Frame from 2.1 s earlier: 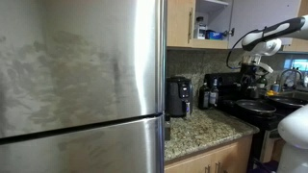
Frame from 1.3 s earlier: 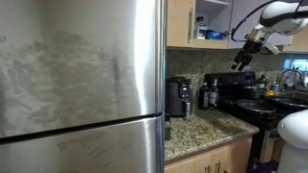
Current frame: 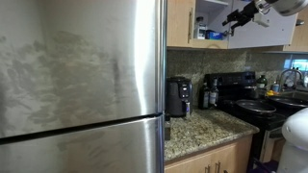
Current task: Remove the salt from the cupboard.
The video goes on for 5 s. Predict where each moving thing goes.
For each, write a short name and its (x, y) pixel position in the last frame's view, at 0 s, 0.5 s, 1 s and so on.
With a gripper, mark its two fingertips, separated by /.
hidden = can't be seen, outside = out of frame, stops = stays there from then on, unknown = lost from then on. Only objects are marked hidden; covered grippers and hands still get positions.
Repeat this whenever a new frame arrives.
clear salt jar with black lid: (200, 29) (200, 29) (200, 29) (200, 29) (200, 29) (200, 29) (200, 29) (200, 29) (200, 29) (203, 28) (221, 26)
gripper: (231, 28)/(224, 25) (226, 19)/(218, 16) (221, 17)/(212, 14) (218, 17)/(209, 14) (212, 16)/(203, 13) (209, 19)/(200, 16) (207, 19)/(198, 15) (204, 23)/(195, 19) (201, 22)/(195, 20) (204, 22)/(198, 19) (221, 14)/(215, 12)

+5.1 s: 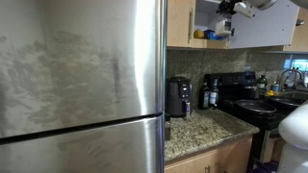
clear salt jar with black lid: (224, 25) (232, 48) (229, 65) (215, 79) (213, 82) (207, 92) (200, 100) (194, 104) (188, 108) (186, 111) (182, 119)
gripper: (224, 15)/(217, 12) (229, 42)/(223, 40) (225, 57)/(220, 55) (210, 71)/(205, 69) (209, 71)/(205, 69) (201, 85)/(197, 84) (197, 89)/(193, 87) (183, 92)/(180, 92) (182, 95)/(180, 95) (180, 101)/(178, 102) (177, 108)/(176, 110)

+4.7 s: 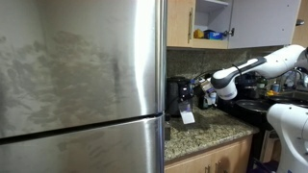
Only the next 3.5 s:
clear salt jar with black lid: (186, 112) (179, 122) (171, 120) (171, 122) stops
gripper: (180, 101)/(178, 102) (174, 112)/(172, 113) (166, 107)/(165, 109) (167, 109)/(166, 111) (167, 110)/(167, 111) (170, 110)/(169, 112) (174, 109)/(172, 112) (176, 102)/(172, 106)

